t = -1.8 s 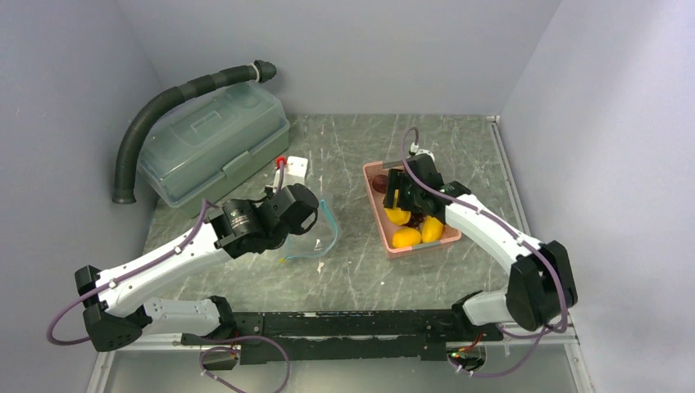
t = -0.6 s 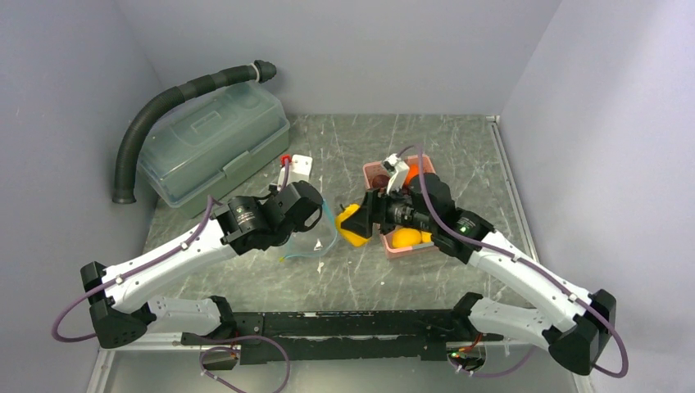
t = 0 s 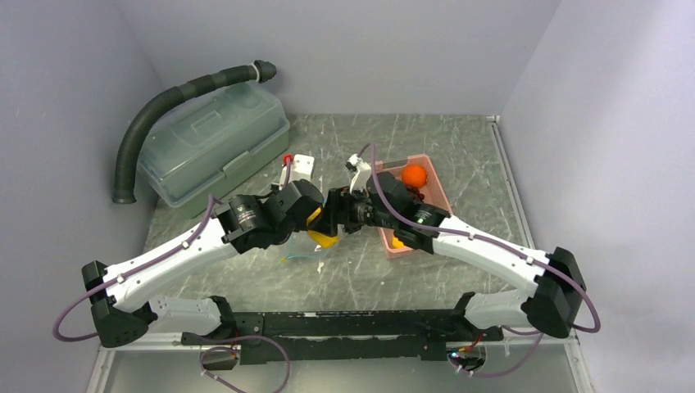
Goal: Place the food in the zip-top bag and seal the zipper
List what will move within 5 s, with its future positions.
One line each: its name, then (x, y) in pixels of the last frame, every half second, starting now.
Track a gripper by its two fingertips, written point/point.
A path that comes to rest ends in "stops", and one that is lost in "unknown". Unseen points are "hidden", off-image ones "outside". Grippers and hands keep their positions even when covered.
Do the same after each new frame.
yellow bell pepper: (323, 227) (317, 226) (311, 225) (302, 227) (294, 229) stops
robot's right gripper: (310, 226)/(329, 219) (300, 225)/(322, 220) (298, 216)/(322, 216) (292, 218)/(318, 218) (293, 221)/(321, 219) (320, 217)/(348, 213) (370, 217)/(403, 215) (408, 211)/(438, 216) (421, 216)/(448, 224) (421, 219)/(444, 227) (425, 218)/(441, 224)

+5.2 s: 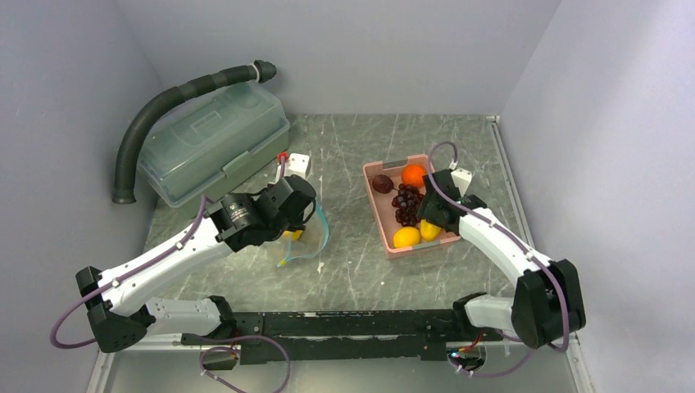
long yellow mango: (431, 224) (415, 208) (386, 207) (355, 222) (332, 234) (314, 236) (311, 233) (308, 235) (305, 236) stops
robot's left gripper: (296, 212)/(296, 212) (296, 212)/(296, 212) (296, 212)/(296, 212) (297, 213)/(297, 213) (299, 212)/(299, 212) (302, 213)/(302, 213) (308, 217)/(308, 217) (309, 217)/(309, 217) (308, 217)/(308, 217) (301, 215)/(301, 215) (297, 216)/(297, 216)
robot's right gripper: (427, 214)/(443, 220) (412, 199)/(428, 206) (381, 198)/(393, 199) (350, 221)/(358, 219) (326, 231)/(334, 232) (307, 229)/(316, 234) (303, 219)/(313, 227) (300, 223)/(311, 230) (297, 220)/(316, 229) (299, 214)/(323, 225) (317, 210)/(344, 216)

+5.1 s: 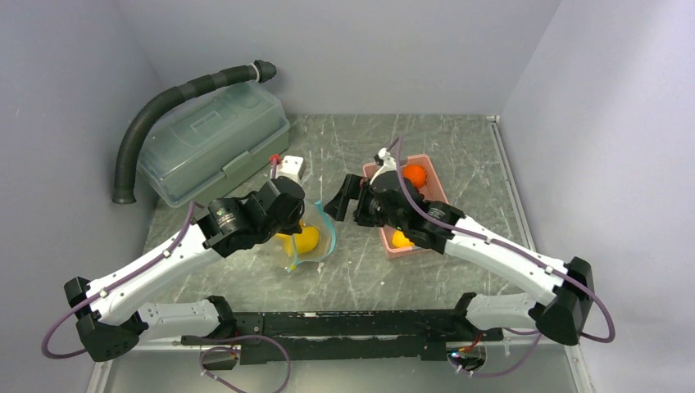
orange: (414, 175) hidden hidden hidden hidden (414, 175) (414, 175) (414, 172) (413, 164) (390, 182) (360, 204)
robot's right gripper: (326, 207)/(354, 212) (368, 188)/(401, 191) (392, 183)/(425, 186) (398, 179)/(429, 180) (395, 170)/(425, 171) (397, 178)/(426, 176) (401, 177)/(428, 175) (403, 177)/(424, 175) (403, 159)/(427, 160) (389, 175)/(411, 175) (354, 208)/(370, 201)

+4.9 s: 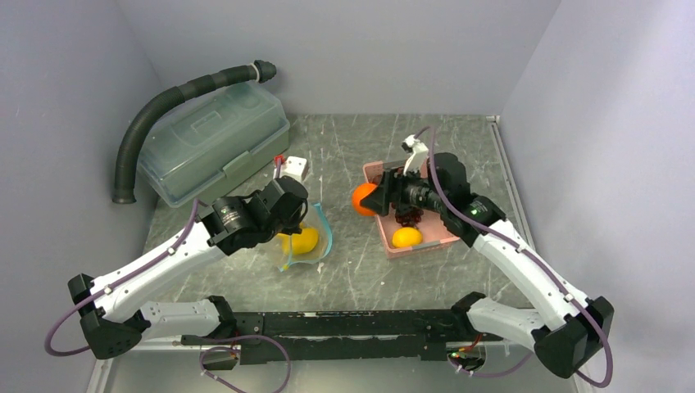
yellow bell pepper: (286, 230) (286, 230) (286, 230) (285, 229) (279, 231) (276, 233) (278, 231) (279, 231) (279, 231) (282, 229) (302, 218)
long yellow mango: (300, 241) (300, 241) (300, 241) (303, 237) (298, 236) (298, 240) (295, 244) (295, 245) (295, 245) (298, 243) (309, 229)
orange: (367, 200) (327, 225) (309, 228) (304, 221) (293, 226) hidden (295, 222) (300, 221) (302, 220) (302, 216) (305, 193)
clear zip-top bag with blue zipper: (300, 235) (300, 235) (300, 235) (299, 232) (294, 232) (296, 235) (296, 236) (296, 236) (296, 235) (297, 232) (302, 213)
robot's left gripper: (296, 216)/(296, 216) (296, 215)/(296, 215) (296, 215)/(296, 215) (297, 215)/(297, 215) (292, 215)/(292, 215) (290, 214)/(290, 214) (287, 214)/(287, 214) (288, 214)/(288, 214) (290, 213)/(290, 213) (287, 214)/(287, 214) (277, 199)/(277, 199)
robot's right gripper: (362, 202)/(379, 196) (323, 229)/(338, 220) (302, 231)/(319, 224) (291, 220)/(310, 218) (282, 218)/(307, 218) (285, 214)/(309, 212) (304, 213)/(327, 210) (316, 237)/(337, 235) (315, 247)/(330, 246) (322, 240)/(322, 240) (312, 191)/(312, 191)

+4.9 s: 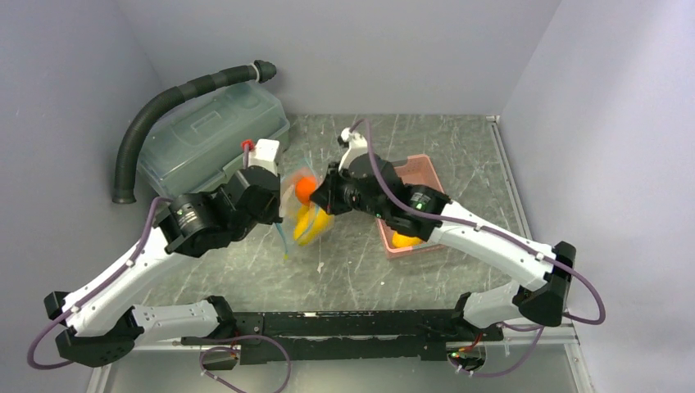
yellow bell pepper: (305, 216) (277, 233) (286, 225) (313, 221) (323, 221) (315, 222) (294, 227) stops
long yellow mango: (314, 227) (274, 247) (280, 241) (305, 241) (315, 244) (313, 243) (292, 248) (290, 250) stops
orange: (307, 190) (288, 213) (304, 213) (329, 218) (342, 224) (337, 212) (314, 219) (314, 224) stops
clear zip-top bag with blue zipper: (304, 211) (290, 229) (297, 223) (314, 228) (322, 230) (320, 222) (306, 228) (304, 231) stops
robot's left gripper: (278, 200)/(278, 200) (277, 204)/(278, 204) (290, 216)/(290, 216) (292, 214)/(292, 214) (294, 225)/(294, 225) (292, 209)/(292, 209) (288, 211)/(288, 211) stops
robot's right gripper: (312, 197)/(312, 196) (326, 212)/(326, 212) (331, 230)/(332, 230) (338, 211)/(338, 211) (346, 224)/(346, 223) (347, 205)/(347, 205) (344, 218)/(345, 217) (341, 210)/(362, 207) (382, 193)/(410, 193) (395, 213)/(427, 215) (392, 227)/(423, 227)

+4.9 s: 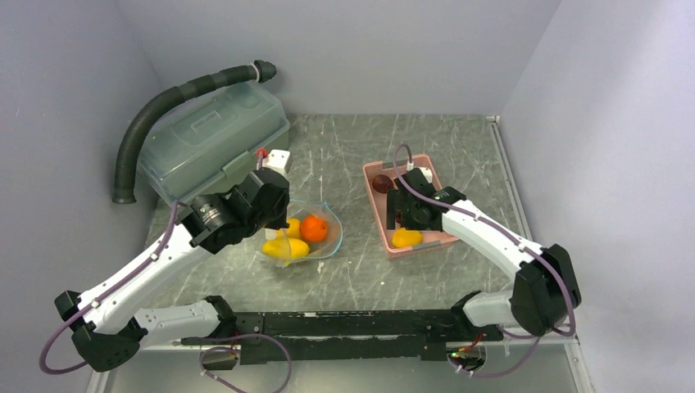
yellow bell pepper: (291, 229) (290, 230) (289, 230) (289, 230) (289, 230) (289, 230) (288, 231) (286, 232) (284, 232) (275, 232) (274, 233)
orange: (314, 228) (313, 229) (313, 230) (313, 230) (313, 230) (313, 230) (313, 229) (314, 228) (314, 227) (305, 224) (300, 224)
yellow lemon: (407, 238) (407, 238) (406, 238) (406, 230) (393, 220) (362, 221) (338, 223) (320, 226) (304, 229) (306, 236) (308, 239)
robot's right gripper: (393, 225)/(424, 225) (391, 237)/(422, 236) (392, 240)/(419, 239) (393, 231)/(421, 230) (384, 213)/(412, 214) (349, 223)/(373, 214) (313, 231)/(336, 217) (297, 234)/(321, 220) (291, 231)/(316, 218) (289, 232)/(319, 217) (296, 219)/(326, 205)

